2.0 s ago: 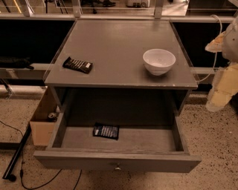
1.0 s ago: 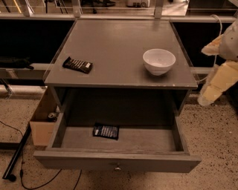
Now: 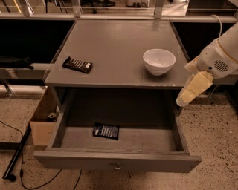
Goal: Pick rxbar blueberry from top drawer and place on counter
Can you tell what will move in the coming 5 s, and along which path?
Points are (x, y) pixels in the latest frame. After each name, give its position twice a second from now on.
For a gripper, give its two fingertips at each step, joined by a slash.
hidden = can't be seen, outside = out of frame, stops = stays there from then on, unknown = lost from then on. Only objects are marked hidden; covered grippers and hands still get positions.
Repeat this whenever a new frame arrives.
robot gripper with yellow fingers: (180, 104)/(186, 67) (171, 107)/(186, 75) (159, 108)/(180, 81) (144, 109)/(171, 87) (139, 109)/(167, 89) (133, 126)/(161, 105) (131, 132)/(160, 110) (130, 132)/(157, 105) (129, 131)/(155, 101) (128, 132)/(153, 101) (123, 133)/(145, 101)

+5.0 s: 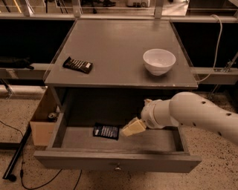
robot gripper with yellow fingers: (123, 133)/(145, 101) (117, 136)/(137, 104) (111, 142)/(129, 109) (106, 145)/(125, 112) (102, 147)/(120, 113) (102, 145)/(120, 112) (105, 147)/(123, 115) (104, 148)/(122, 117) (104, 148)/(121, 119) (103, 148)/(120, 120) (103, 147)/(119, 120)

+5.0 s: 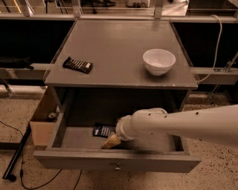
dark blue rxbar blueberry: (106, 131) (105, 132) (103, 133) (109, 130) (117, 126) (121, 119) (119, 105) (117, 87) (116, 69) (113, 58) (106, 59)
robot gripper with yellow fingers: (103, 147)/(119, 120) (104, 145)/(117, 122) (106, 140)/(111, 129) (112, 137)/(117, 127) (120, 135)/(125, 123) (125, 128)/(129, 115) (122, 114)/(127, 101) (120, 96)/(125, 84) (120, 77)/(124, 65) (118, 65)/(121, 54) (111, 66)/(115, 55)

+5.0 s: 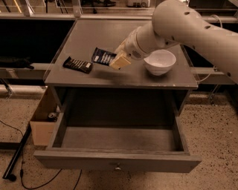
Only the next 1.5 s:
dark blue rxbar blueberry: (106, 59) (101, 63) (100, 63) (101, 61)
robot gripper with yellow fingers: (111, 66)/(115, 55) (106, 71)/(110, 60) (105, 70)/(109, 60) (105, 68)/(109, 58)

